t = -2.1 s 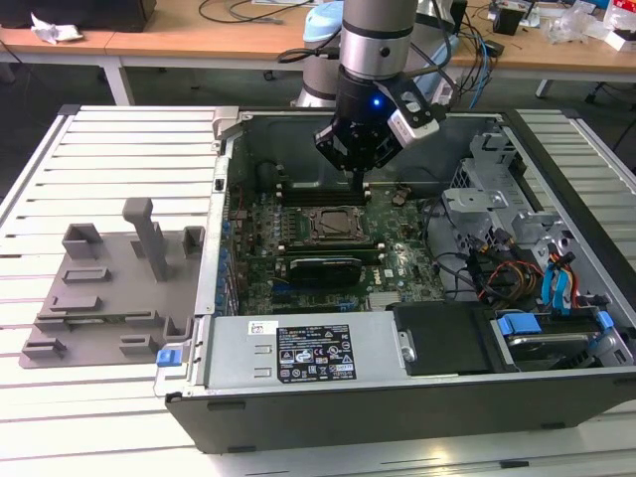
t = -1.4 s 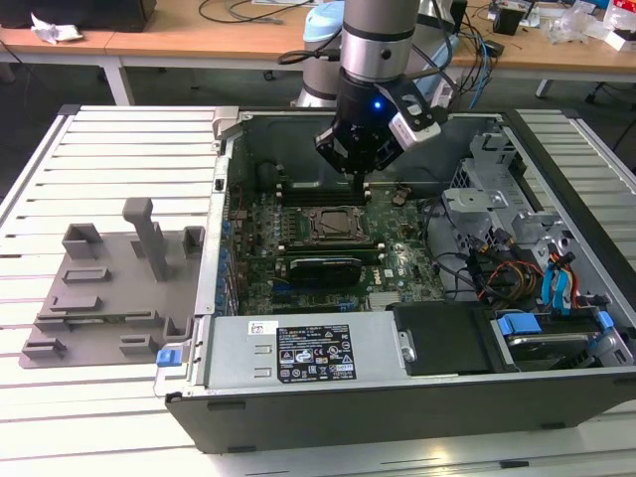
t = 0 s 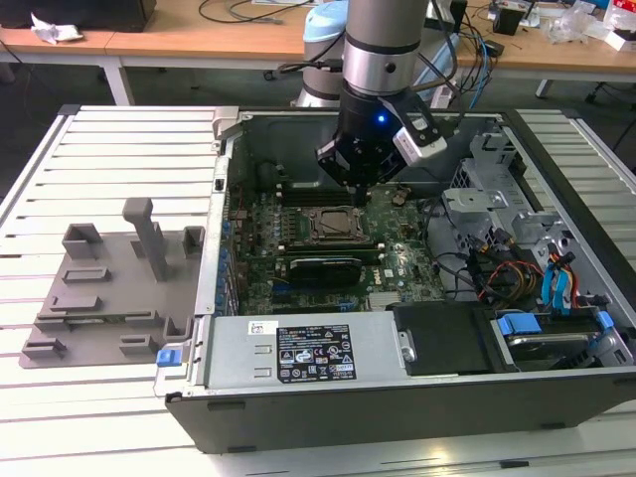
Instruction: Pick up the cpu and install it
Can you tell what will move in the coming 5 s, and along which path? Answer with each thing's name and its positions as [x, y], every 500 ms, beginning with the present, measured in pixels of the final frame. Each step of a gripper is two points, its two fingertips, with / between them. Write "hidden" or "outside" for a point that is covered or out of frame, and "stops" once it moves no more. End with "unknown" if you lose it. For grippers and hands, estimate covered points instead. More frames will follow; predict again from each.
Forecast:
gripper: [358, 206]/[358, 206] [359, 211]/[358, 211] [359, 217]/[359, 217] [360, 224]/[359, 224] [360, 229]/[359, 229] [360, 231]/[359, 231] [359, 232]/[359, 232] [359, 234]/[358, 234] [354, 236]/[353, 236] [346, 232]/[346, 232] [337, 231]/[337, 231]

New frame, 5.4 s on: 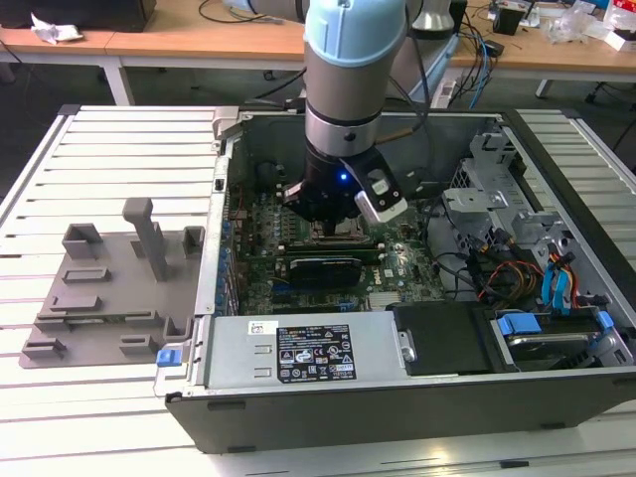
gripper: [330, 233]/[329, 233] [323, 239]/[323, 239] [316, 241]/[315, 242] [310, 243]/[309, 243] [308, 243]/[307, 243] [307, 242]/[307, 242] [307, 242]/[307, 242] [308, 240]/[307, 240] [315, 240]/[315, 240] [321, 239]/[320, 239] [328, 238]/[328, 238]

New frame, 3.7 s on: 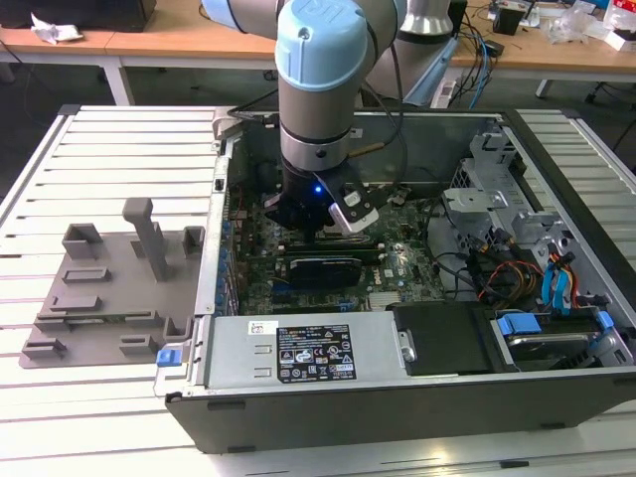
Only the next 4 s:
gripper: [308, 241]/[308, 241] [318, 239]/[317, 240] [323, 239]/[322, 239] [331, 236]/[331, 236] [333, 228]/[333, 228] [336, 221]/[335, 221] [337, 214]/[336, 214] stops

